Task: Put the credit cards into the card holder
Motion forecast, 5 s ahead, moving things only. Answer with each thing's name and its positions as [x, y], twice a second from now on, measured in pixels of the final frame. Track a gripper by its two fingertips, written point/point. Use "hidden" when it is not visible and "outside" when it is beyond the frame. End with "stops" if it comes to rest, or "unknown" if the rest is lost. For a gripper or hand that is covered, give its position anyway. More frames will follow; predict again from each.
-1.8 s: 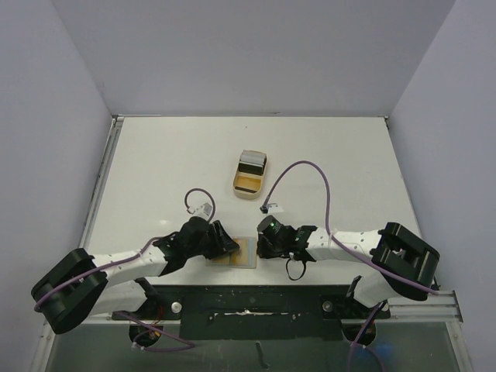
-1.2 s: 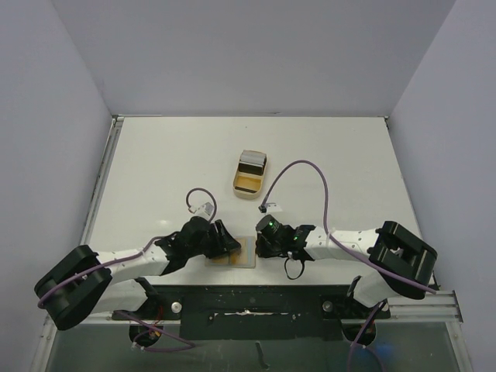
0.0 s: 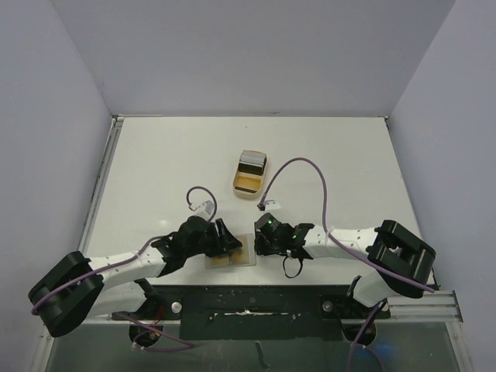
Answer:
robot's left gripper: [232, 246]/[241, 244] [216, 245]/[226, 241] [212, 247]/[222, 243] [212, 248]/[222, 243] [219, 246]/[228, 241] [224, 243]/[232, 239] [231, 243]/[238, 239] [232, 243]/[239, 239] [221, 235]/[234, 229] [205, 240]/[221, 236] [200, 238]/[215, 234]
robot's right gripper: [257, 248]/[260, 247] [253, 243]/[258, 242] [251, 247]/[255, 246] [251, 247]/[254, 246] [250, 246]/[253, 246] [249, 246]/[253, 246] [255, 244]/[261, 243] [267, 224]/[275, 223] [265, 190]/[274, 187] [246, 164]/[256, 157] [243, 160]/[251, 150]

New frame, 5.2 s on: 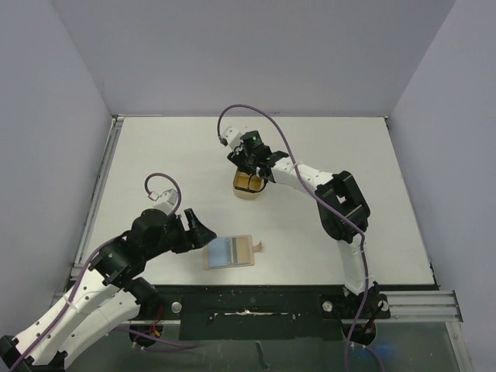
beige oval card tray: [250, 174] [250, 174] [250, 174] [250, 174] [251, 172] [253, 170] [253, 169] [253, 169] [253, 169] [255, 167] [256, 165]
robot's right gripper: [246, 161]/[254, 152] [246, 163]/[254, 153] [247, 163]/[255, 152] [248, 165]/[257, 152] [252, 160]/[257, 153] [254, 157]/[257, 153] [256, 157]/[256, 157] [250, 167]/[259, 153] [254, 167]/[262, 152] [258, 158]/[261, 153] [261, 155]/[261, 154]

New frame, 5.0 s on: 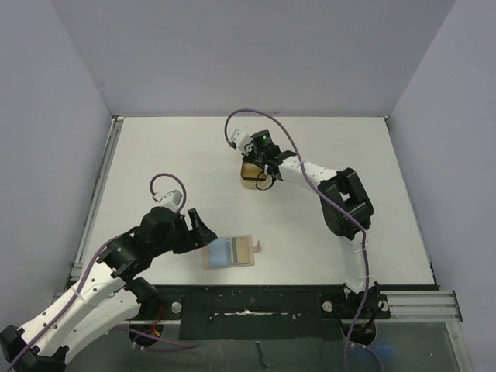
black credit card: hidden hidden [239, 185] [236, 201] [235, 220] [233, 238] [234, 248] stops
robot's left gripper: [199, 241]/[215, 236] [199, 242]/[215, 237] [205, 247]/[209, 246] [206, 253]/[206, 253] [205, 259]/[205, 259] stops
robot's right gripper: [261, 155]/[261, 154] [261, 153]/[261, 153] [254, 170]/[254, 170] [245, 220]/[245, 220] [235, 242]/[235, 242] [234, 249]/[234, 249] [237, 250]/[237, 250] stops

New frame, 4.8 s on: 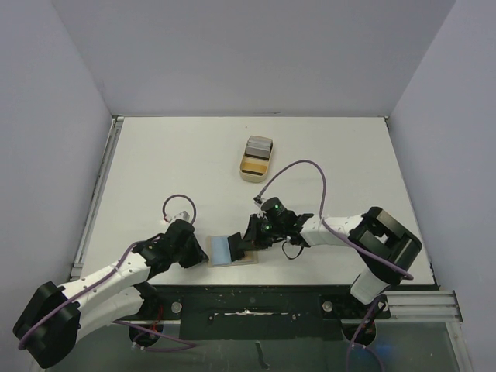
black credit card: [236, 246] [235, 247] [233, 247] [233, 248] [234, 248] [227, 249] stops
robot's left gripper: [208, 258]/[208, 258] [209, 258]/[209, 258] [209, 258]/[209, 258] [210, 258]/[210, 258] [211, 258]/[211, 258] [212, 258]/[212, 258] [211, 258]/[211, 257] [205, 244]/[218, 240] [201, 232]/[217, 229] [196, 232]/[213, 229] [194, 231]/[211, 228]
robot's right gripper: [240, 249]/[240, 249] [238, 250]/[239, 250] [235, 249]/[236, 250] [234, 249]/[238, 249] [235, 248]/[241, 248] [226, 250]/[233, 250] [226, 251]/[232, 251] [252, 198]/[260, 197] [261, 151]/[273, 145] [258, 152]/[269, 141] [260, 153]/[269, 142]

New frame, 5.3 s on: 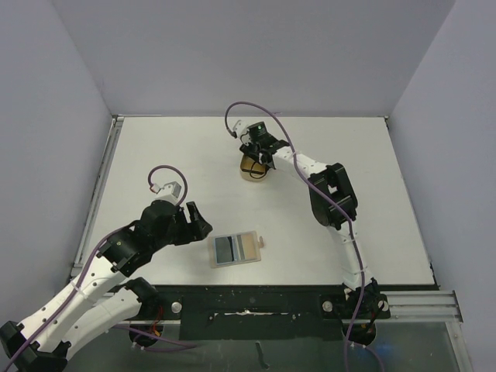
silver card with black stripe: hidden hidden hidden hidden hidden [240, 184] [236, 211] [233, 219] [231, 227] [229, 241] [228, 249]
robot's left gripper: [193, 231]/[210, 227] [193, 230]/[209, 227] [193, 230]/[210, 227] [193, 231]/[210, 227] [200, 229]/[215, 226] [212, 225]/[221, 220] [218, 211]/[223, 208] [227, 213]/[228, 213] [225, 223]/[225, 223] [223, 239]/[223, 239] [226, 245]/[226, 245]
robot's right gripper: [261, 152]/[268, 143] [262, 151]/[268, 143] [263, 148]/[267, 143] [264, 143]/[265, 142] [257, 149]/[257, 149] [245, 188]/[245, 188] [243, 218]/[243, 218] [238, 225]/[238, 225] [242, 227]/[249, 224] [256, 234]/[270, 231] [255, 240]/[270, 236]

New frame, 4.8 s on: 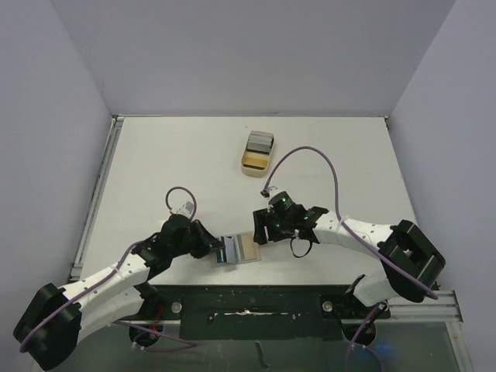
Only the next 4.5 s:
robot's right gripper: [256, 240]/[270, 236] [257, 242]/[268, 239] [259, 243]/[261, 242] [257, 246]/[259, 246] [258, 247]/[260, 247] [258, 247]/[259, 247] [258, 247]/[261, 246] [252, 241]/[257, 240] [253, 244]/[255, 244] [253, 244]/[254, 244]

